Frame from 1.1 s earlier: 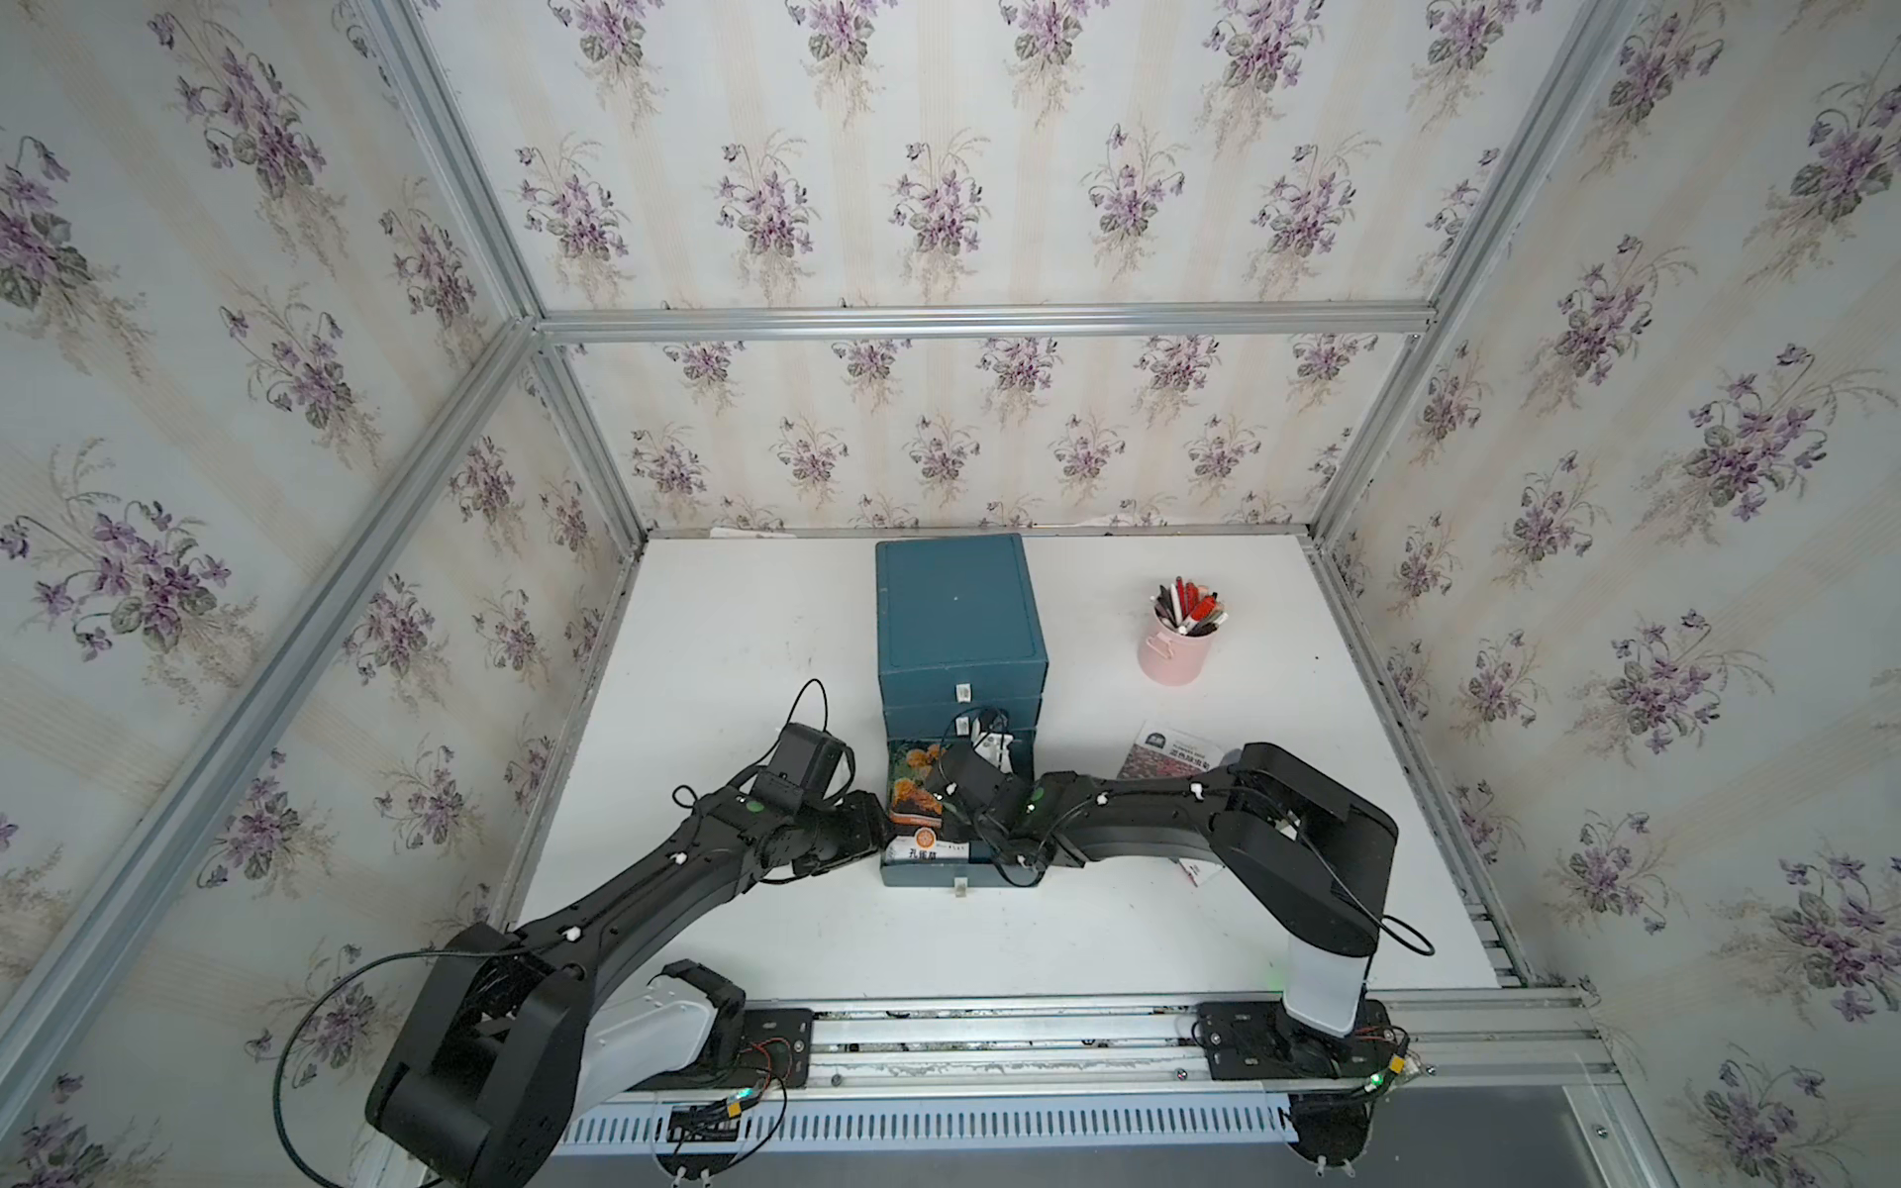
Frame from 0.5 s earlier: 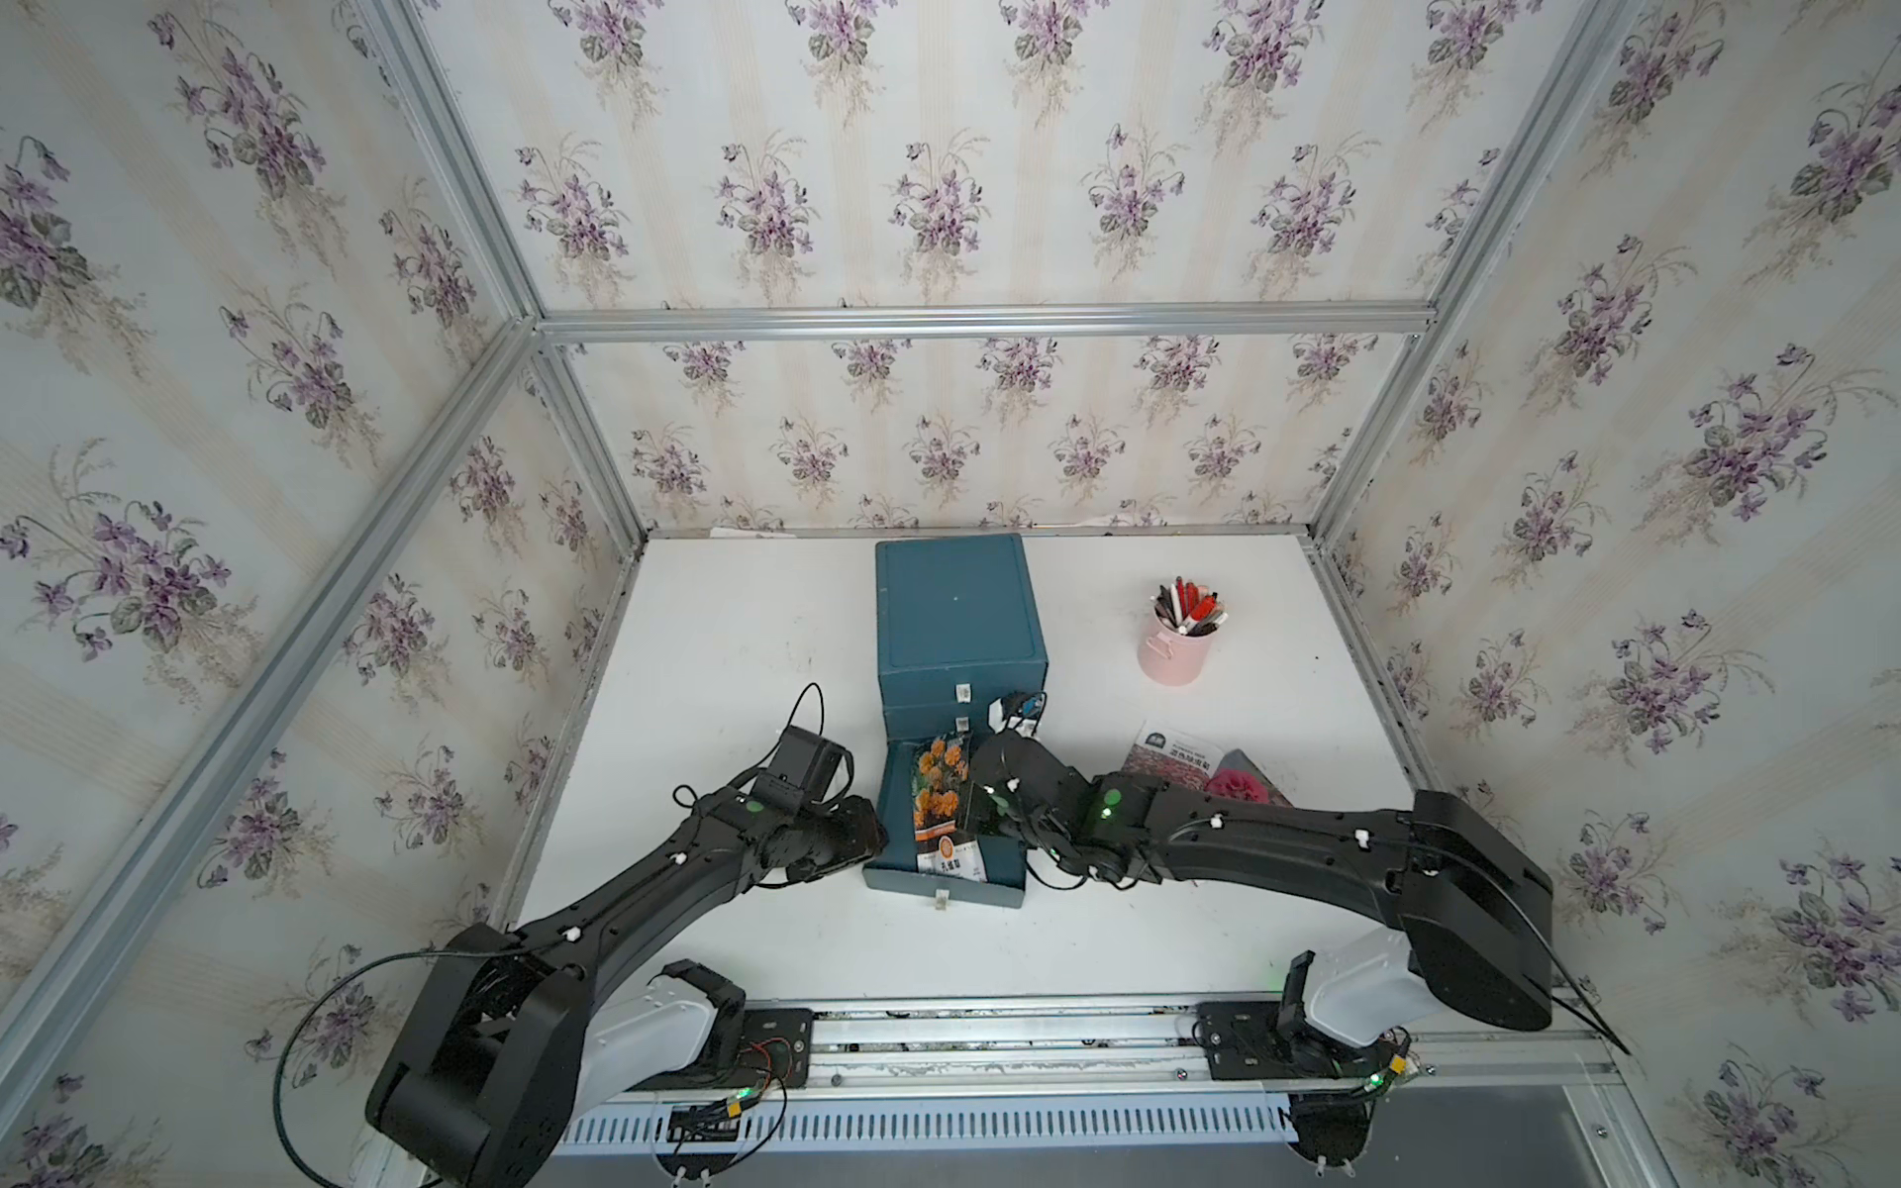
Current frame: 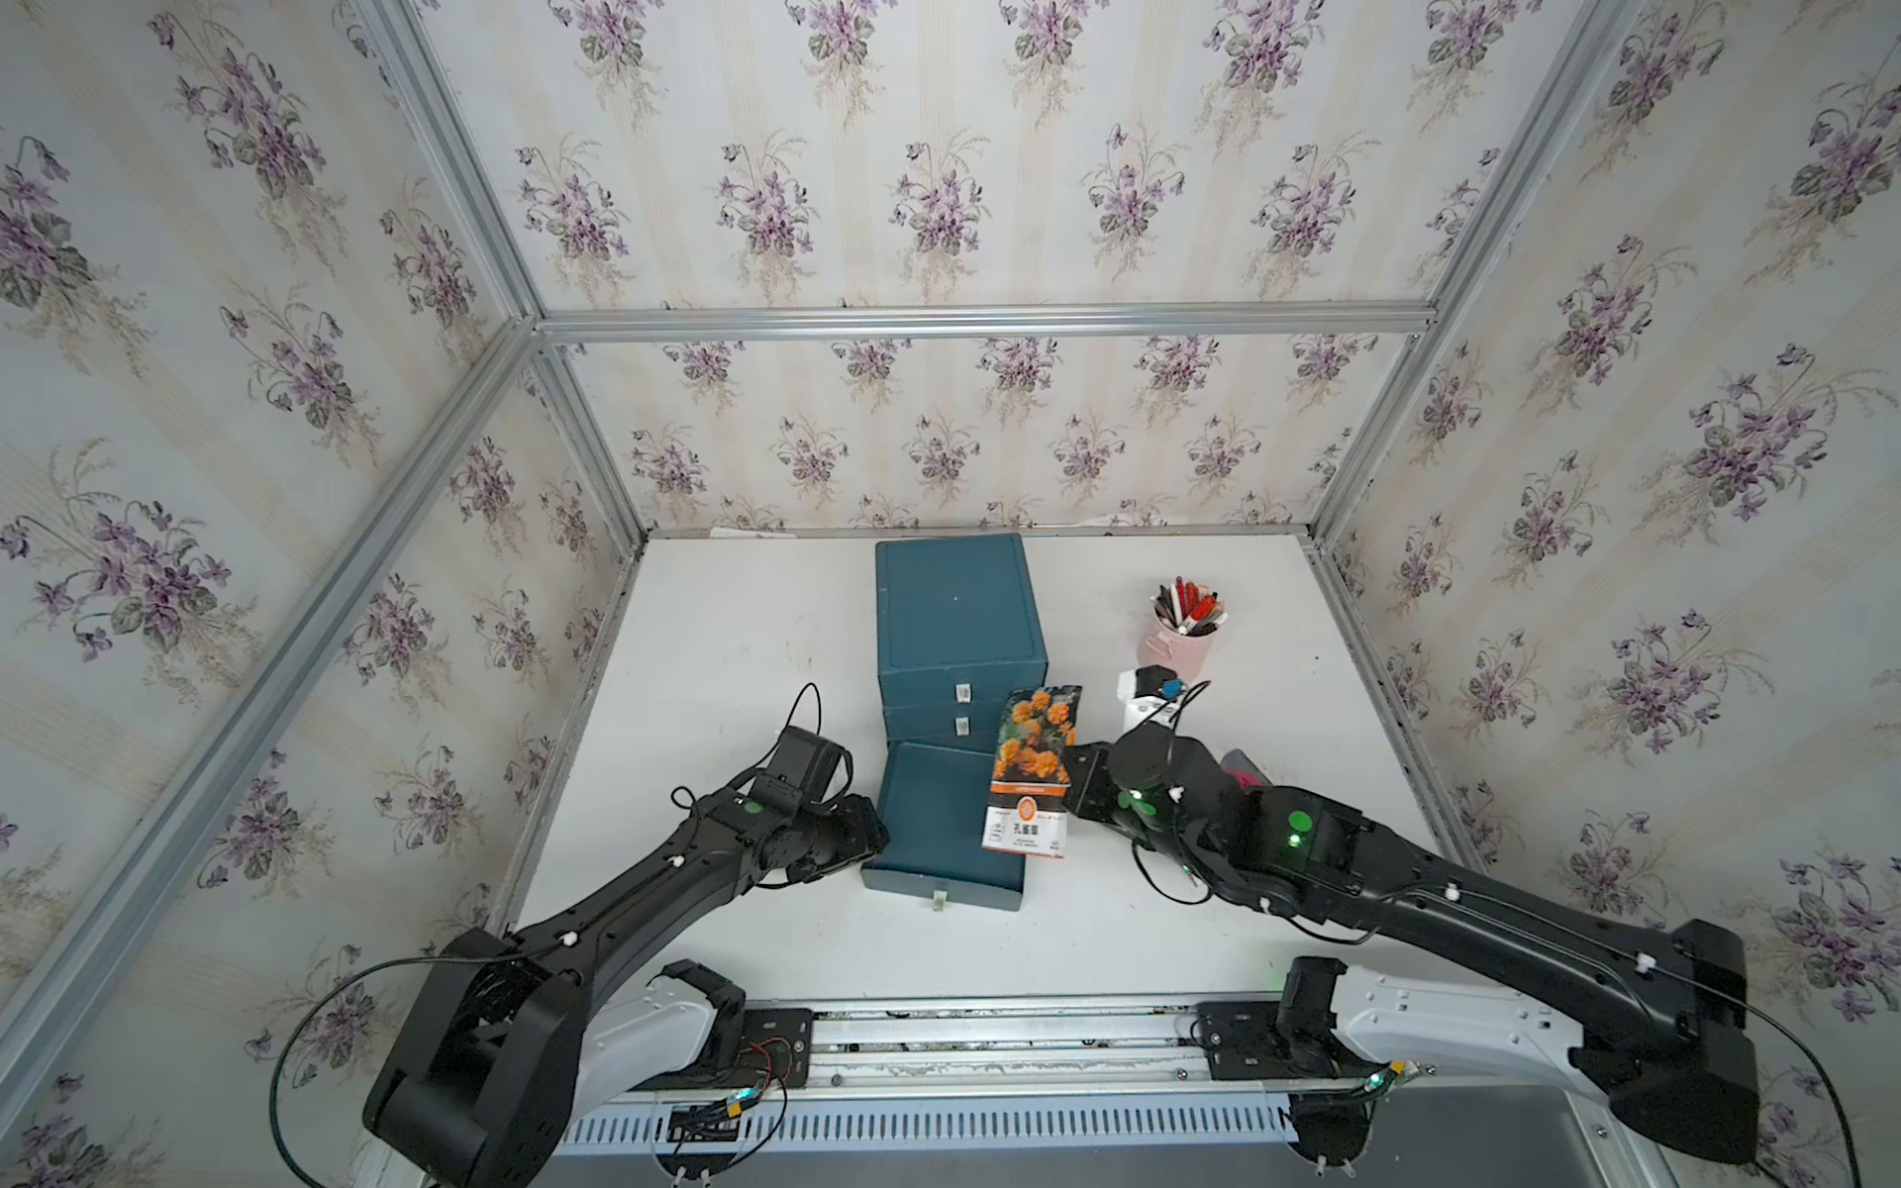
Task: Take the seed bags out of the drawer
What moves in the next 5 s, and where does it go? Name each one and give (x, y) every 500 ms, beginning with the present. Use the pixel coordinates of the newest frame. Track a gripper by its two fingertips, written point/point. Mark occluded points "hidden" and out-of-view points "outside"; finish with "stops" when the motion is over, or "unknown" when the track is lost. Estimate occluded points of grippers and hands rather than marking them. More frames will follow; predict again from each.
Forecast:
orange flower seed bag: (1031, 769) (1122, 794) (1139, 820) stops
teal drawer: (950, 823) (950, 823) (950, 823) (950, 823) (950, 823) (955, 800) (965, 747) (962, 715) stops
robot's left gripper: (854, 854)/(890, 838) (866, 849)/(905, 831) (866, 825)/(911, 805) (829, 698)/(893, 680) (851, 643)/(911, 624) (878, 644)/(920, 635) (882, 645)/(916, 641) (883, 643)/(917, 640) (879, 642)/(919, 639) (805, 573)/(884, 573) (628, 681)/(708, 650)
robot's right gripper: (1065, 752)/(1067, 752) (1182, 792)/(1184, 794) (1159, 773)/(1214, 797) (1003, 938)/(1047, 904) (950, 971)/(996, 932) (948, 887)/(998, 862) (943, 802)/(994, 782) (929, 769)/(981, 746) (941, 767)/(997, 740) (1110, 682)/(1195, 683) (1304, 719)/(1382, 768)

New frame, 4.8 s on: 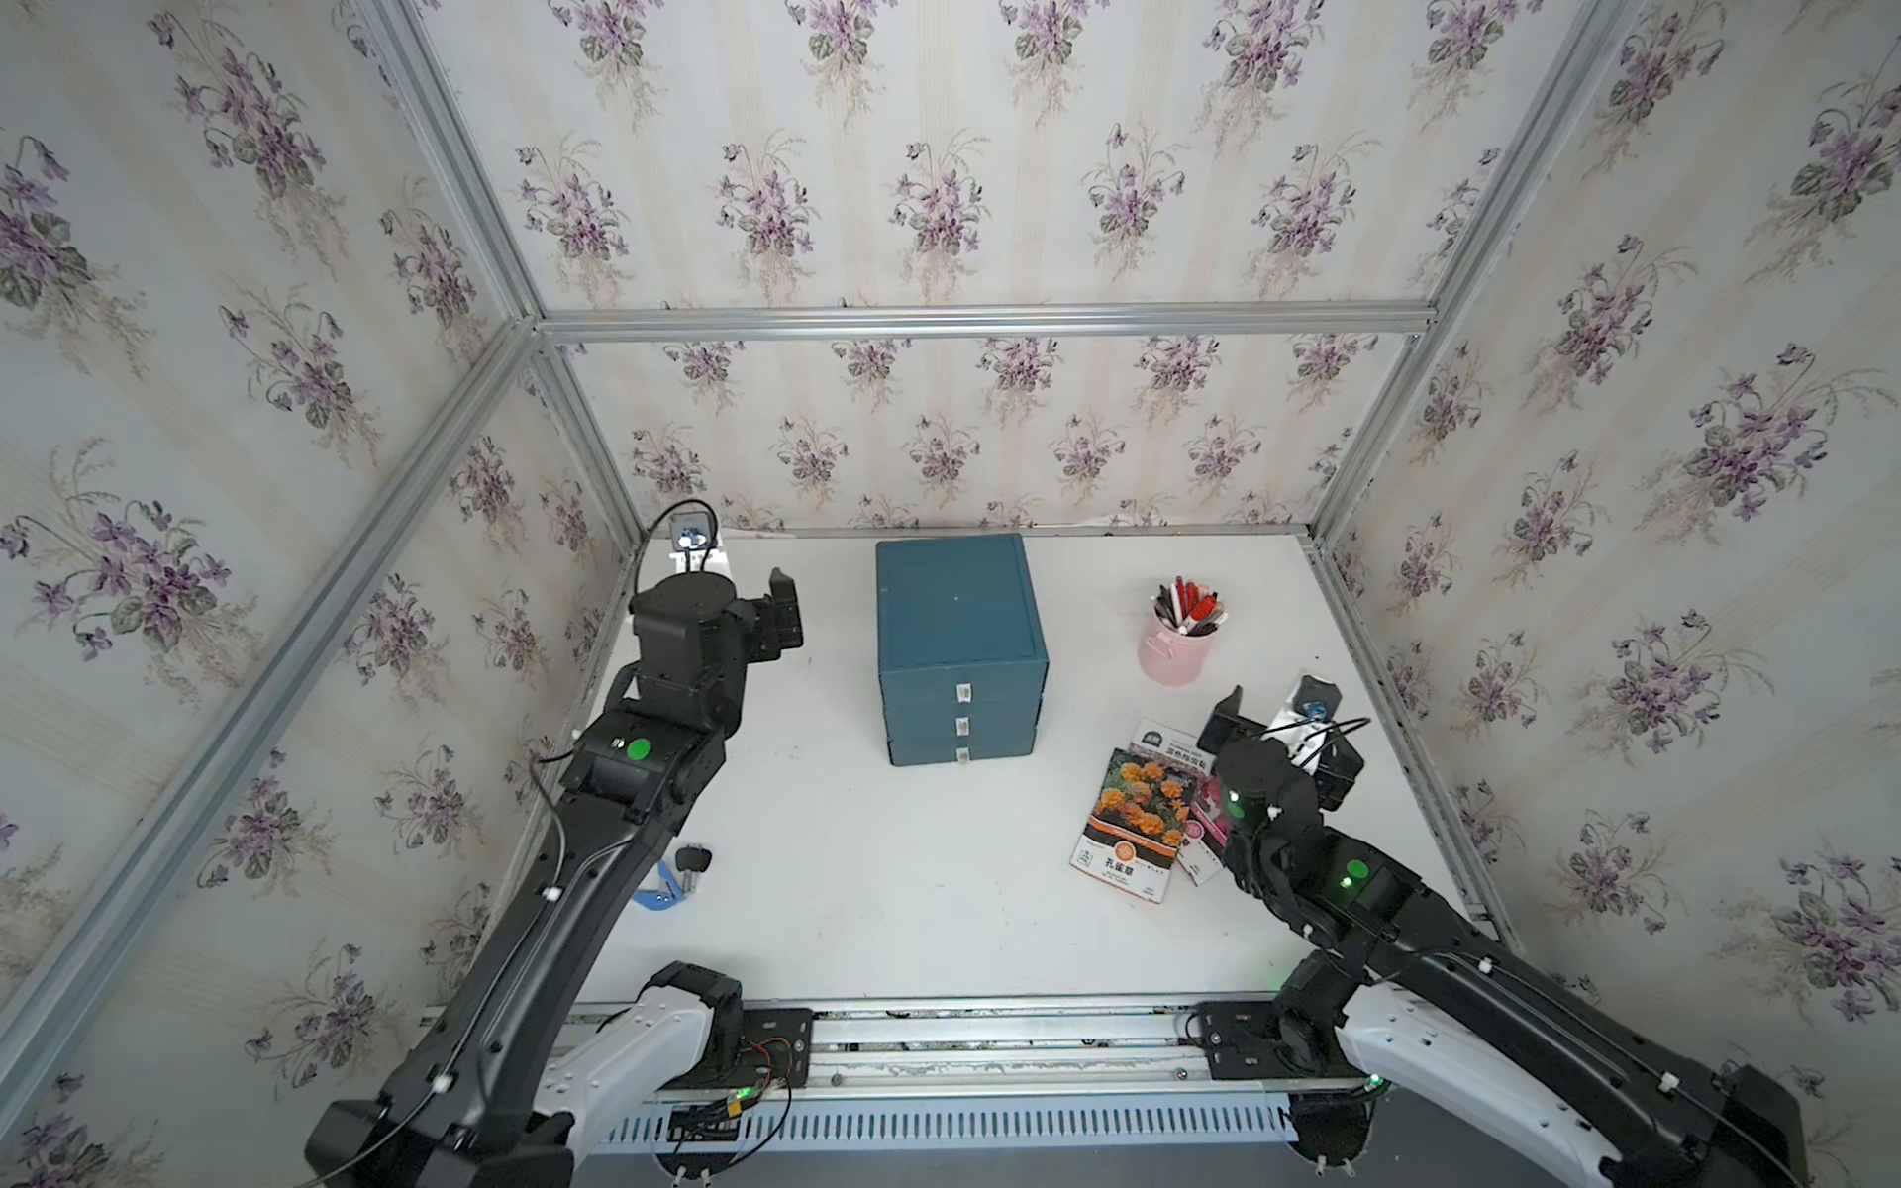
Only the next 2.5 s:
robot's left gripper: (682, 584)/(774, 571) (636, 745)/(708, 716) (701, 719)/(773, 711) (711, 694)/(783, 691) stops
robot's right gripper: (1237, 691)/(1326, 723) (1304, 729)/(1374, 781) (1235, 678)/(1309, 697) (1212, 672)/(1285, 680) stops

